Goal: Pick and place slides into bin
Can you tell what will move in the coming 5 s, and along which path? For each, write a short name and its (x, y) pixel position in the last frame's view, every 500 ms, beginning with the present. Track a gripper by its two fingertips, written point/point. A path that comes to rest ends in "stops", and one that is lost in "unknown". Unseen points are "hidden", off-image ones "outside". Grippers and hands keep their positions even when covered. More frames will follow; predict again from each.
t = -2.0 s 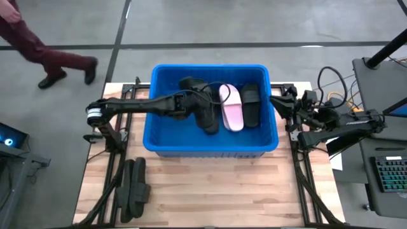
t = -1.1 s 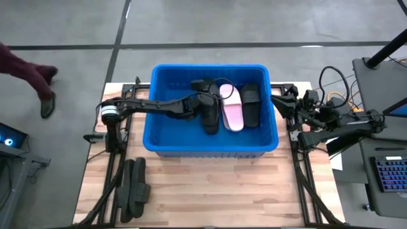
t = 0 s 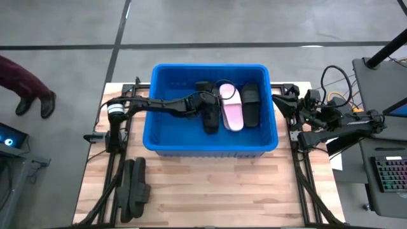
robot's left gripper: (212, 91)/(213, 96) (212, 87)/(214, 101) (212, 100)/(214, 116) (198, 126)/(203, 146) (165, 169)/(169, 187) (157, 187)/(159, 206) (154, 191)/(155, 211) (153, 195)/(150, 214) (153, 195)/(146, 213) (152, 197)/(143, 214) (147, 191)/(139, 208)

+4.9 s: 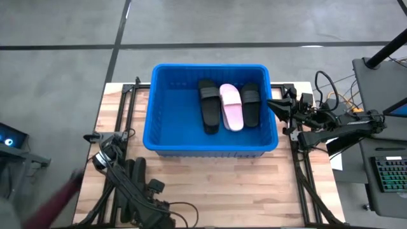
black slide sandal: (139, 188) (140, 188) (142, 186) (144, 184) (161, 189) (197, 187) (214, 173) (218, 152) (210, 123) (200, 105) (189, 103)
robot's left gripper: (148, 193)/(140, 210) (148, 186)/(139, 201) (150, 186)/(145, 194) (151, 189)/(151, 190) (169, 195)/(169, 195) (205, 196)/(205, 196) (222, 149)/(222, 149) (227, 162)/(227, 162) (221, 111)/(221, 111) (201, 102)/(201, 102) (188, 99)/(188, 99)
robot's right gripper: (267, 103)/(267, 101) (267, 103)/(267, 101) (266, 104)/(266, 102) (266, 104)/(266, 102) (266, 104)/(266, 102) (266, 104)/(266, 102) (269, 102)/(269, 101) (273, 100)/(272, 99) (273, 99)/(273, 98) (273, 99)/(273, 97) (274, 94)/(275, 92)

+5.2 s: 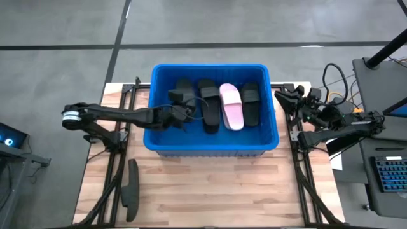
robot's left gripper: (186, 101)/(186, 101) (190, 106)/(190, 106) (190, 108)/(190, 108) (189, 107)/(189, 107) (189, 109)/(189, 111) (191, 103)/(190, 114) (190, 106)/(187, 120) (189, 93)/(192, 110) (188, 122)/(192, 135) (160, 164)/(170, 170) (130, 168)/(148, 170)
robot's right gripper: (275, 93)/(275, 92) (277, 91)/(277, 89) (278, 90)/(278, 89) stops

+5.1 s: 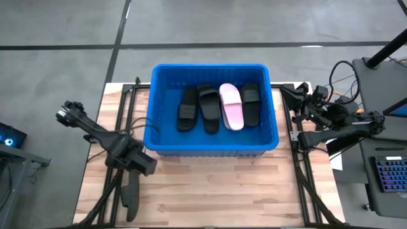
black slide sandal: (130, 191) (130, 191) (130, 192) (129, 197) (127, 203) (161, 190) (188, 164) (191, 129) (195, 117) (197, 113) (198, 113)
robot's left gripper: (128, 169)/(146, 172) (130, 176)/(147, 179) (122, 176)/(138, 179) (133, 182)/(138, 183) (139, 198)/(140, 199) (175, 202)/(175, 204) (191, 168)/(189, 172) (192, 127)/(192, 131) (193, 116)/(193, 120) (194, 113)/(194, 117) (196, 112)/(196, 116)
robot's right gripper: (280, 89)/(281, 87) (280, 89)/(281, 87) (280, 89)/(280, 88) (280, 89)/(280, 88) (280, 89)/(280, 88) (280, 89)/(280, 88) (281, 101)/(280, 99) (270, 109)/(268, 99) (241, 118)/(240, 104) (231, 122)/(231, 109) (226, 122)/(226, 110)

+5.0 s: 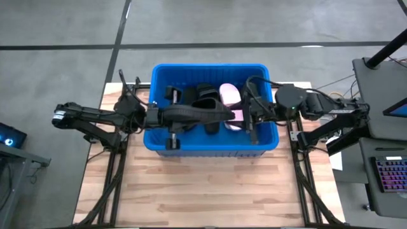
black slide sandal: (198, 113) (206, 118) (214, 123) (218, 134) (217, 149) (215, 148) (215, 148) (214, 144) (204, 134) (188, 114) (183, 105)
robot's left gripper: (196, 112)/(196, 116) (196, 96)/(197, 105) (186, 90)/(186, 108) (171, 95)/(167, 111) (201, 109)/(202, 127) (213, 118)/(212, 136) (221, 119)/(221, 136) (222, 125)/(222, 128) (214, 118)/(214, 118) (186, 93)/(186, 93) (179, 91)/(179, 91)
robot's right gripper: (226, 122)/(226, 110) (224, 115)/(224, 113) (236, 104)/(236, 102) (242, 132)/(241, 130) (239, 140)/(238, 138) (238, 141)/(237, 139) (238, 140)/(237, 139) (238, 140)/(236, 138) (236, 131)/(233, 123) (236, 122)/(235, 112) (237, 117)/(238, 107)

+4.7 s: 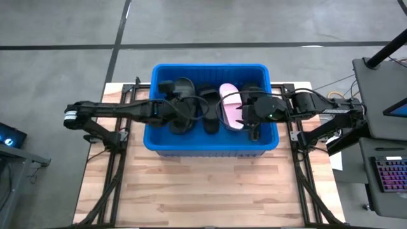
robot's left gripper: (181, 91)/(181, 91) (184, 91)/(184, 91) (187, 92)/(187, 92) (190, 93)/(191, 97) (186, 85)/(189, 98) (187, 85)/(190, 98) (194, 99)/(201, 113) (186, 117)/(185, 125) (165, 117)/(165, 117) (151, 122)/(151, 122) (146, 124)/(146, 124)
robot's right gripper: (236, 120)/(236, 110) (238, 114)/(240, 104) (240, 109)/(242, 99) (240, 109)/(242, 99) (240, 109)/(242, 99) (241, 110)/(242, 99) (240, 109)/(242, 99) (243, 109)/(244, 97) (245, 105)/(246, 94) (236, 95)/(239, 85) (229, 93)/(233, 83)

